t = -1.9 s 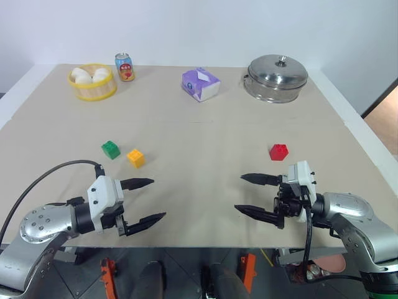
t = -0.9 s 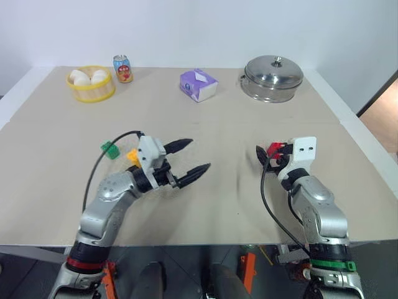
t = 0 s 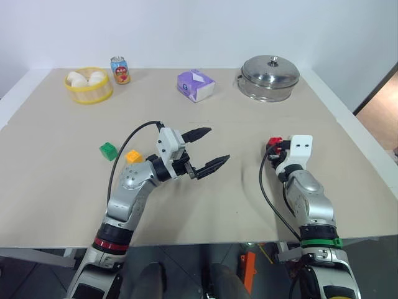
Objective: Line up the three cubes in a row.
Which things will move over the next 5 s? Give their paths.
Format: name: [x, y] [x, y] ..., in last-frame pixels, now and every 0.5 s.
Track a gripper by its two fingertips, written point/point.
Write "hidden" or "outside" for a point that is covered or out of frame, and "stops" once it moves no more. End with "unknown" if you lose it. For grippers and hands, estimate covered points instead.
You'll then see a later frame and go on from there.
red cube: [275, 146] [233, 165] [216, 185] [213, 191] [212, 194] [214, 194] [215, 194] [215, 194] [217, 194] [214, 192] [213, 192]
green cube: [108, 151] [100, 154] [98, 155] hidden hidden [98, 154] [98, 153] [97, 152] [99, 134] [153, 168] [170, 183]
yellow cube: [134, 158] [127, 161] [124, 161] [123, 162] [123, 163] [123, 161] [125, 159] [124, 159] [127, 158] [123, 159] [123, 160]
left gripper: [211, 129]/[230, 156] [176, 164]/[185, 197] [163, 175]/[172, 209] [155, 165]/[166, 197] [146, 153]/[160, 183] [102, 141]/[120, 159] [86, 143]/[105, 155] [97, 148]/[109, 156] [102, 132]/[111, 138] [155, 165]/[162, 175] [172, 179]/[178, 191]
right gripper: [278, 142]/[267, 145] [233, 159]/[228, 172] [214, 178]/[213, 193] [207, 172]/[210, 194] [201, 160]/[208, 189] [185, 136]/[185, 167] [177, 127]/[171, 157] [179, 125]/[171, 156] [185, 129]/[180, 161] [208, 143]/[205, 173] [214, 147]/[212, 177]

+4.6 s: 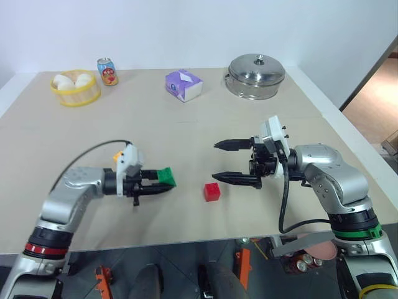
green cube: [166, 178] [171, 184] [176, 190] [178, 192] stops
yellow cube: [123, 159] [123, 160] [124, 160] [124, 160] [124, 160] [123, 160] [124, 160] [123, 159] [130, 164] [141, 185] [142, 197]
left gripper: [168, 174]/[174, 186] [172, 180]/[179, 192] [177, 185]/[184, 198] [179, 185]/[185, 201] [181, 175]/[185, 201] [168, 150]/[178, 173] [131, 147]/[146, 163] [120, 150]/[133, 161] [131, 160]/[140, 169] [143, 181]/[151, 194] [145, 190]/[151, 207]
right gripper: [213, 146]/[211, 176] [214, 147]/[212, 177] [214, 148]/[212, 178] [215, 148]/[212, 178] [214, 148]/[211, 178] [212, 147]/[209, 178] [195, 144]/[193, 176] [189, 139]/[185, 171] [192, 142]/[190, 174] [201, 152]/[201, 185] [203, 156]/[205, 189]

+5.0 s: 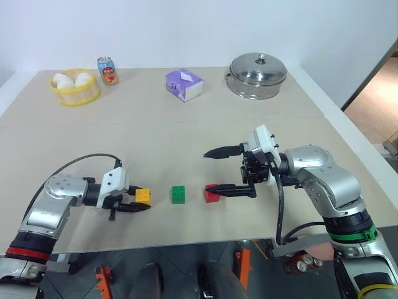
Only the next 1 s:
left gripper: [145, 190]/[151, 207] [135, 154]/[148, 169] [126, 119]/[146, 132]
right gripper: [203, 156]/[205, 189] [212, 141]/[207, 169] [221, 127]/[210, 149]

